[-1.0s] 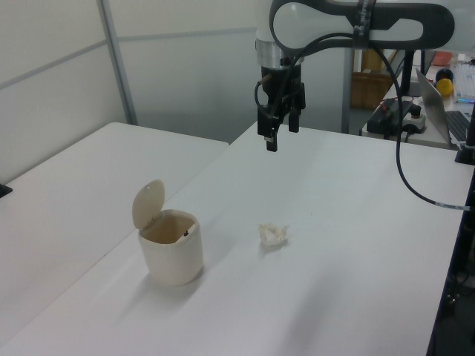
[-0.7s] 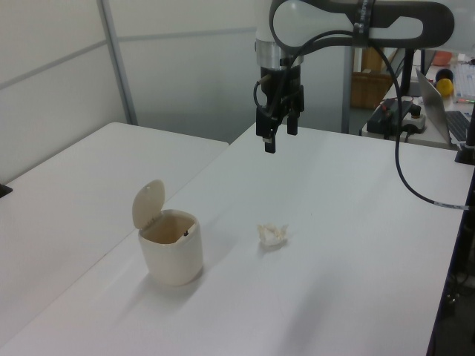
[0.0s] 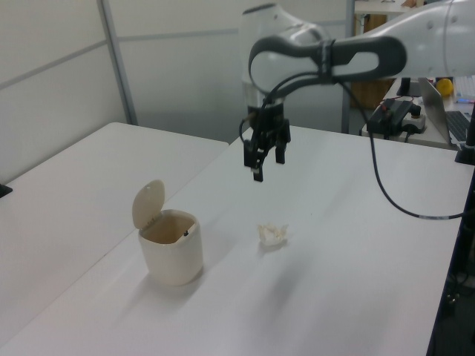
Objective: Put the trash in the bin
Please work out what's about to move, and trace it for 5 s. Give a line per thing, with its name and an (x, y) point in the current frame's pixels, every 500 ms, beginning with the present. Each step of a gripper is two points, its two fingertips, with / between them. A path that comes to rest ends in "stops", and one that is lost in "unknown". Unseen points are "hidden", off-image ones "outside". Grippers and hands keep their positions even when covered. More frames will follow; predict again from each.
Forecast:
crumpled white paper: (272, 235) (272, 235) (272, 235) (267, 235) (254, 219) (220, 192) (171, 194) (168, 245) hidden hidden hidden
gripper: (279, 165)/(259, 181) (275, 198)/(256, 216) (267, 217)/(251, 234) (261, 231)/(255, 238) (251, 217)/(251, 217) (227, 175)/(226, 175) (175, 187)/(175, 188) (179, 195)/(170, 204) (223, 179)/(204, 199) (278, 146)/(258, 167) (288, 141)/(267, 160)

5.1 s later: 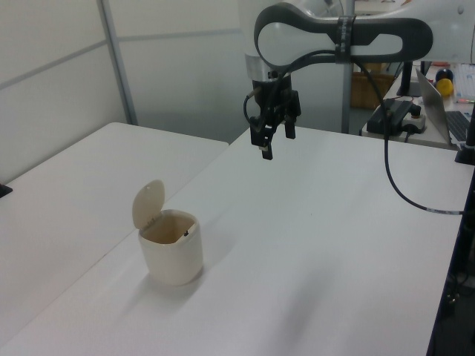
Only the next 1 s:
gripper: (289, 139)/(268, 159) (296, 128)/(273, 144) (298, 125)/(275, 141)

